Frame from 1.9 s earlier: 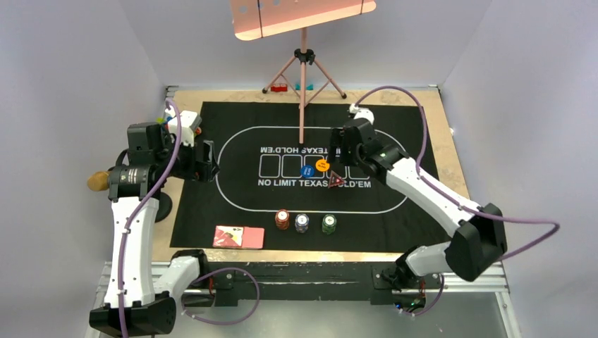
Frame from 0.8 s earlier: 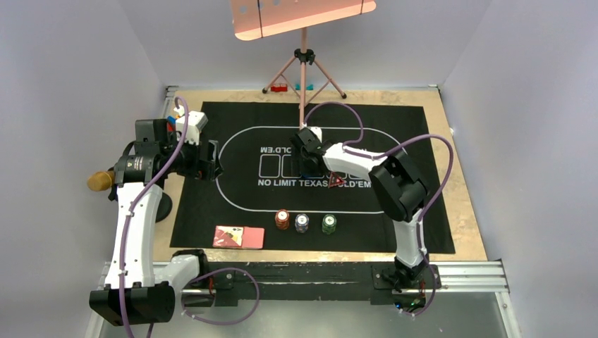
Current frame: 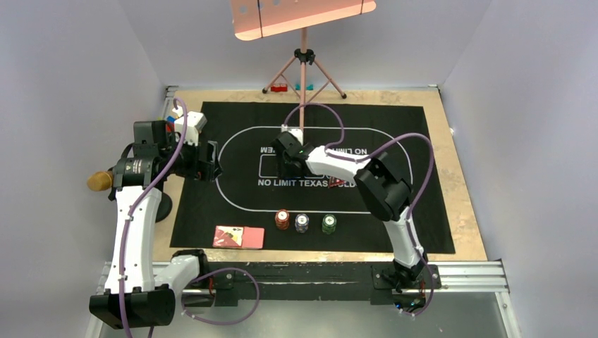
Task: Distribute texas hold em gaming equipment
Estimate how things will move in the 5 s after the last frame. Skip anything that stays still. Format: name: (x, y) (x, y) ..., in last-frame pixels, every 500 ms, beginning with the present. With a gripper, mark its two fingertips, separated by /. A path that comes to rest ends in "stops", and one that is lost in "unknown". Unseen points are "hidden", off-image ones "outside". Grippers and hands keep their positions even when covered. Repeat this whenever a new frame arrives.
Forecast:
orange round blind button: hidden (322, 165) (322, 165) (322, 165) (322, 165) (323, 165) (324, 165) (326, 165) (339, 153) (343, 149) hidden
left gripper: (216, 178)/(221, 170) (213, 178)/(218, 170) (227, 177)/(237, 173) (252, 174)/(264, 173) (263, 172)/(276, 174) (262, 170)/(275, 175) (261, 170)/(274, 175) (260, 169)/(274, 176) (258, 168)/(271, 176) (252, 174)/(264, 182) (259, 165)/(271, 173)
right gripper: (282, 178)/(297, 176) (249, 189)/(265, 186) (295, 160)/(310, 162) (312, 163)/(328, 164) (317, 167)/(332, 168) (317, 167)/(331, 168) (317, 167)/(331, 167) (319, 166)/(333, 165) (331, 154)/(346, 153) (333, 149)/(350, 149) (337, 154)/(353, 157)

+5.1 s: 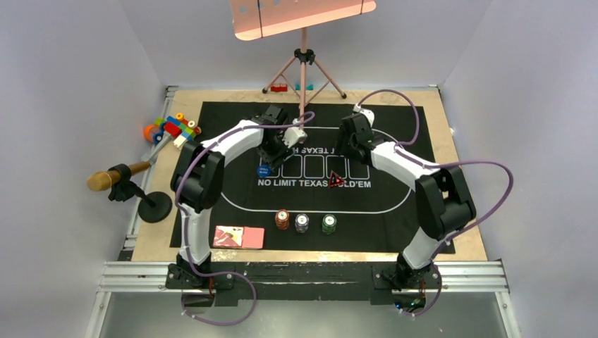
blue round blind button: (264, 171) (264, 171) (264, 171) (264, 171) (264, 171) (264, 172) (245, 180) stops
red and black triangular marker: (335, 180) (335, 180) (335, 180) (335, 180) (335, 180) (335, 180) hidden hidden (335, 180) (335, 180) (351, 190)
left gripper: (262, 162)/(274, 170) (260, 162)/(272, 170) (258, 164)/(269, 173) (253, 165)/(265, 171) (231, 158)/(243, 159) (216, 160)/(229, 159) (215, 161)/(226, 160) (213, 166)/(224, 165) (212, 170)/(224, 169) (211, 172)/(223, 172) (210, 173)/(223, 174)
right gripper: (338, 156)/(354, 159) (332, 168)/(347, 172) (328, 173)/(343, 176) (316, 167)/(331, 170) (282, 168)/(298, 170) (260, 172)/(275, 172) (244, 188)/(259, 186) (249, 189)/(264, 187) (301, 176)/(316, 176) (323, 179)/(339, 177) (340, 187)/(355, 186)

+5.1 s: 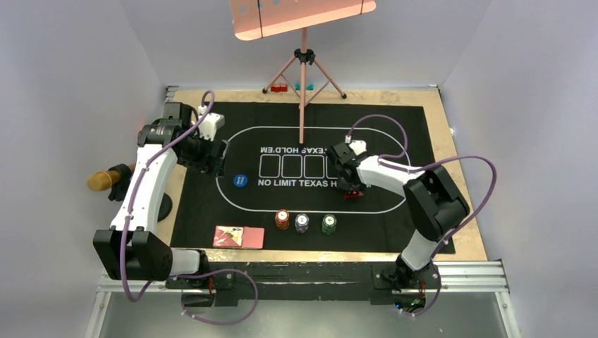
red and black triangular marker: (353, 191) (368, 201) (368, 201) hidden hidden hidden hidden hidden hidden hidden hidden
small stack of red chips: (282, 217) (282, 217) (282, 217) (282, 217) hidden hidden hidden hidden hidden (254, 178) (254, 178)
left gripper: (210, 174)/(222, 175) (212, 175)/(224, 176) (212, 185)/(224, 185) stops
right gripper: (343, 189)/(358, 187) (352, 188)/(367, 189) (287, 194)/(303, 190) (272, 223)/(290, 217) (274, 224)/(290, 218) (276, 223)/(290, 217) (273, 215)/(286, 209) (262, 184)/(276, 179) (252, 181)/(265, 176) (248, 183)/(263, 178) (252, 193)/(269, 187)

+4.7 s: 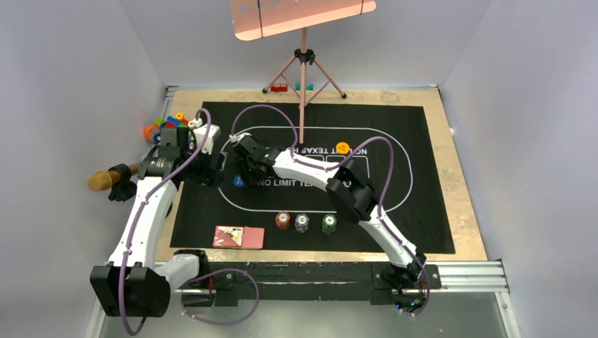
small stack of red chips: (282, 219) (282, 219) (282, 219) (282, 219) hidden hidden hidden hidden hidden (357, 147) (357, 147)
right gripper: (247, 184)/(263, 178) (257, 200)/(274, 194) (267, 217)/(285, 210) (274, 226)/(291, 219) (277, 227)/(291, 220) (278, 226)/(291, 219) (292, 196)/(306, 192) (326, 159)/(340, 157) (350, 146)/(364, 145) (348, 146)/(366, 145) (344, 135)/(363, 136)

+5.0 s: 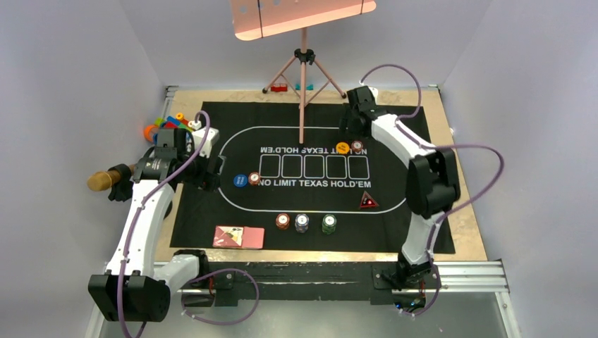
small stack of red chips: (282, 221) (282, 221) (282, 221) hidden hidden hidden (366, 183) (376, 186) (376, 187) (376, 188) hidden
right gripper: (344, 134)/(363, 134) (280, 205)/(298, 200) (274, 230)/(292, 222) (278, 228)/(292, 221) (301, 188)/(315, 186) (344, 159)/(358, 160) (359, 183)/(373, 182) (364, 184)/(378, 183) (337, 174)/(352, 175) (301, 181)/(317, 179) (289, 196)/(306, 191)

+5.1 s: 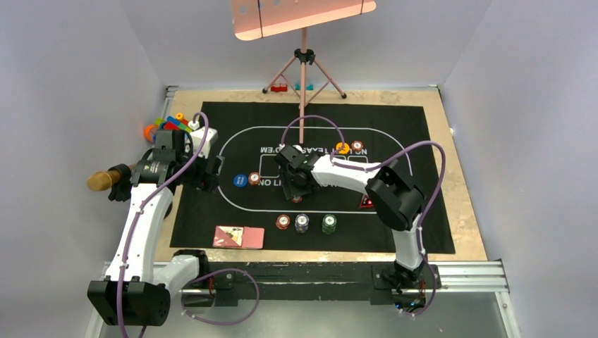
red poker chip: (296, 197) hidden hidden (284, 201) (284, 201) (284, 202) (288, 211) (292, 217) (292, 218) (292, 218) hidden
right gripper: (288, 199)/(306, 194) (284, 204)/(298, 200) (277, 221)/(290, 215) (275, 206)/(291, 200) (276, 198)/(292, 192) (277, 201)/(292, 194) (283, 205)/(297, 200) (278, 208)/(294, 201) (283, 211)/(300, 205) (290, 225)/(308, 218) (296, 230)/(311, 223)

